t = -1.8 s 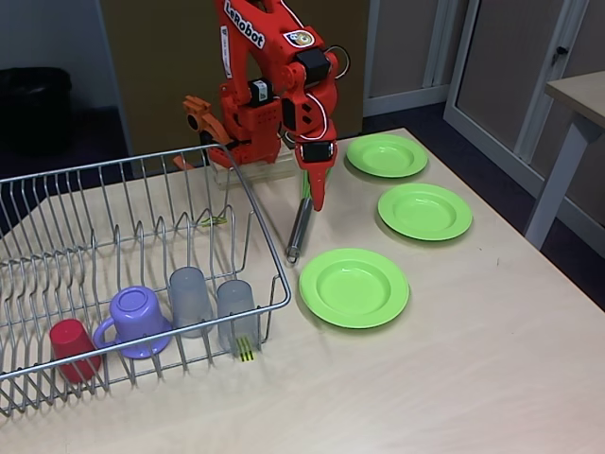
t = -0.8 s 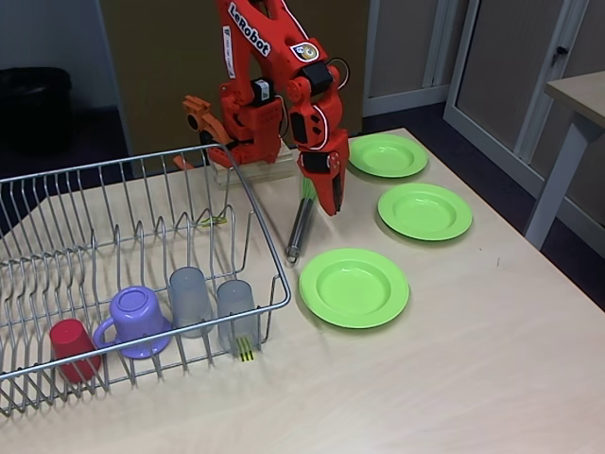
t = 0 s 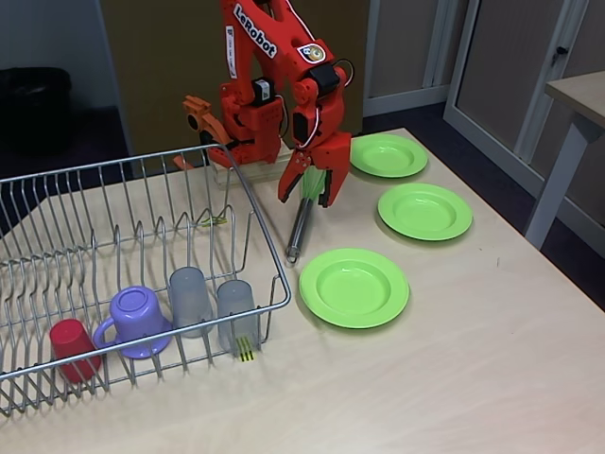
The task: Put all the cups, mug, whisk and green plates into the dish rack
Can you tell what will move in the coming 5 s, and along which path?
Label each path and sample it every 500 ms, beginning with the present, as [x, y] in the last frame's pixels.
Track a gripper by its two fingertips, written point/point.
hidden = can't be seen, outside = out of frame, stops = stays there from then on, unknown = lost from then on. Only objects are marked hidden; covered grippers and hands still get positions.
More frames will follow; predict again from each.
green whisk with steel handle: [308, 200] [308, 200] [309, 200] [312, 193] [317, 168] [320, 170] [308, 163] [296, 152] [288, 139] [263, 127] [198, 146]
gripper: [328, 208]/[295, 206] [324, 225]/[288, 221] [316, 229]/[291, 226] [314, 231]/[309, 230] [321, 194]/[316, 193] [351, 185]/[344, 186] [332, 172]/[326, 173] [308, 174]/[304, 175] [315, 147]/[310, 148] [313, 108]/[307, 108] [244, 148]/[242, 147]

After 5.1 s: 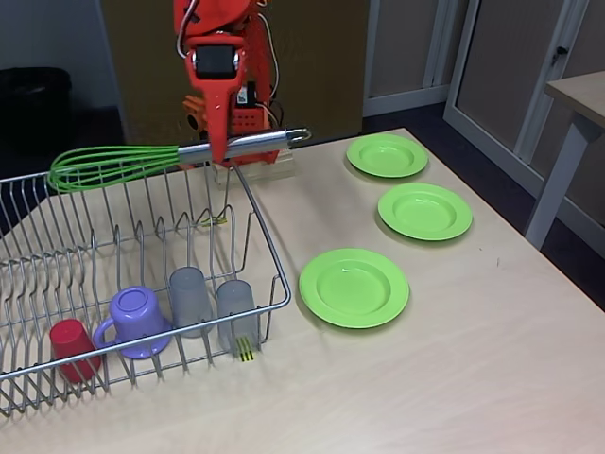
green whisk with steel handle: [176, 158] [113, 220] [105, 258] [110, 263] [112, 248] [122, 234] [120, 245] [117, 274] [115, 305] [113, 330] [113, 330]
red cup: [75, 350] [75, 350] [75, 350] [75, 350] [75, 350] [75, 350] [75, 350] [73, 354] [71, 360] stops
purple mug: [136, 323] [136, 323] [136, 323] [136, 323] [136, 323] [136, 323] [136, 323] [136, 330] [135, 338] [134, 344] [134, 344]
translucent grey cup: [191, 302] [191, 302] [191, 302] [191, 302] [190, 312] [190, 314] [190, 314] [191, 318] [191, 323] stops
gripper: [219, 162]/[218, 163] [148, 224]/[147, 227] [144, 266]/[144, 270] [158, 269]/[156, 275] [170, 266]/[165, 270] [180, 252]/[178, 256] [176, 248]/[176, 253] [169, 269]/[169, 273] [164, 278]/[168, 297] [163, 247]/[167, 261] [258, 196]/[270, 217]

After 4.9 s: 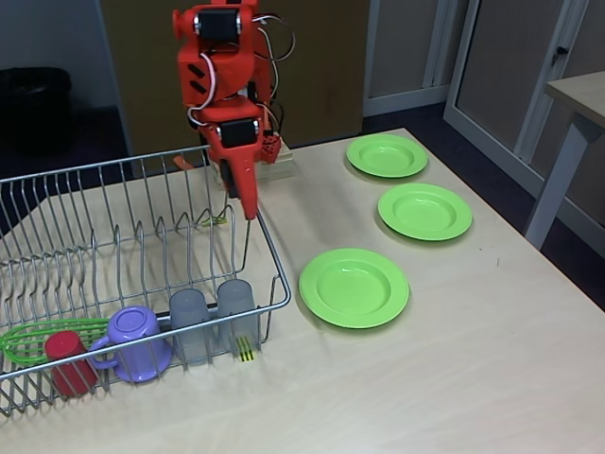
green plate: [354, 288] [354, 288] [354, 288] [359, 289] [365, 290] [370, 280] [373, 252] [385, 220] [308, 193] [201, 181] [116, 191]
gripper: [230, 200]/[243, 220] [306, 221]/[317, 243] [322, 238]/[330, 261] [332, 263]/[338, 279] [340, 270]/[341, 274] [367, 238]/[368, 239] [382, 207]/[382, 207] [378, 185]/[378, 185] [348, 135]/[348, 135] [179, 134]/[179, 134] [125, 149]/[125, 149]

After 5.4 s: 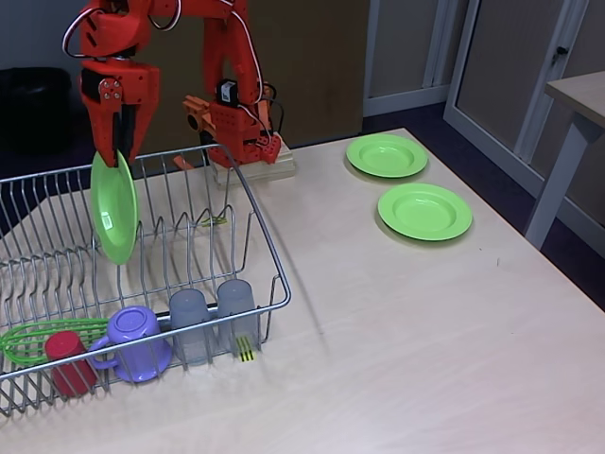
green plate: [114, 206] [104, 227] [104, 238] [107, 245] stops
green plate: [424, 212] [424, 212] [424, 212] [424, 212] [424, 212] [424, 212] [424, 212] [424, 212] [427, 215] [416, 213] [387, 207]
gripper: [125, 166]/[125, 166] [99, 184]/[99, 184] [104, 212]/[94, 216] [135, 209]/[120, 216] [245, 185]/[241, 192] [355, 187]/[344, 204] [397, 203]/[383, 223] [414, 215]/[394, 239] [400, 237]/[391, 246] [392, 232]/[388, 235] [378, 206]/[377, 207]

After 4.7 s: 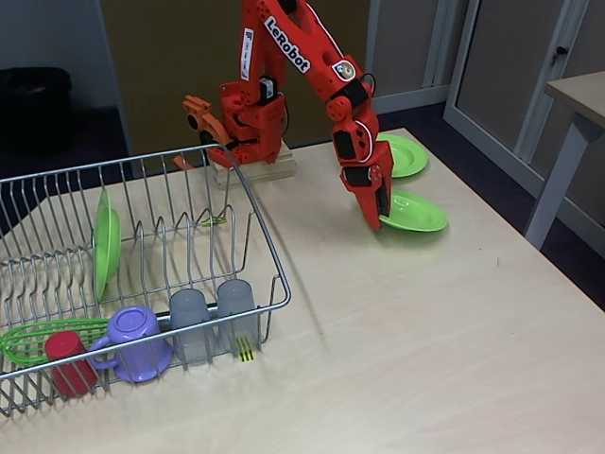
green plate: [404, 210] [376, 205] [363, 192] [317, 163] [196, 176] [168, 202] [141, 229] [140, 241] stops
gripper: [384, 222]/[381, 225] [374, 197]/[374, 197] [377, 163]/[377, 163] [331, 123]/[331, 123] [187, 139]/[187, 139] [150, 167]/[150, 167] [148, 192]/[148, 192] [164, 209]/[151, 210] [230, 171]/[222, 170] [351, 160]/[344, 165] [383, 152]/[374, 163]

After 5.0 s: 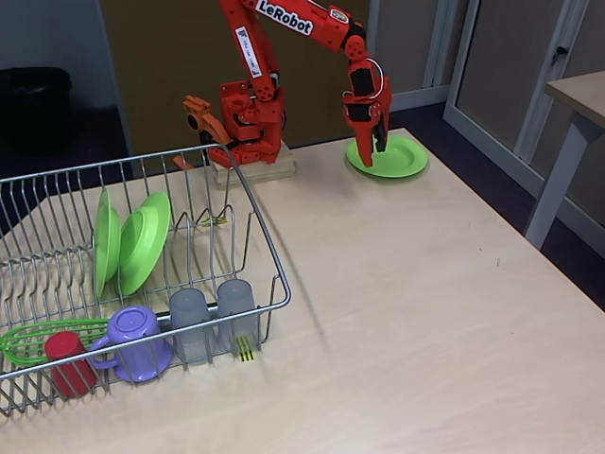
green plate: [387, 156] [387, 156] [398, 155] [401, 155] [390, 156] [376, 161] [361, 162] [338, 144] [301, 133] [248, 156] [195, 180]
gripper: [383, 152]/[374, 163] [389, 157]/[379, 172] [393, 171]/[383, 185] [390, 178]/[388, 181] [388, 163]/[388, 164] [386, 147]/[386, 147] [372, 131]/[372, 131] [338, 118]/[338, 118] [290, 98]/[290, 98] [216, 149]/[215, 149] [185, 150]/[185, 150]

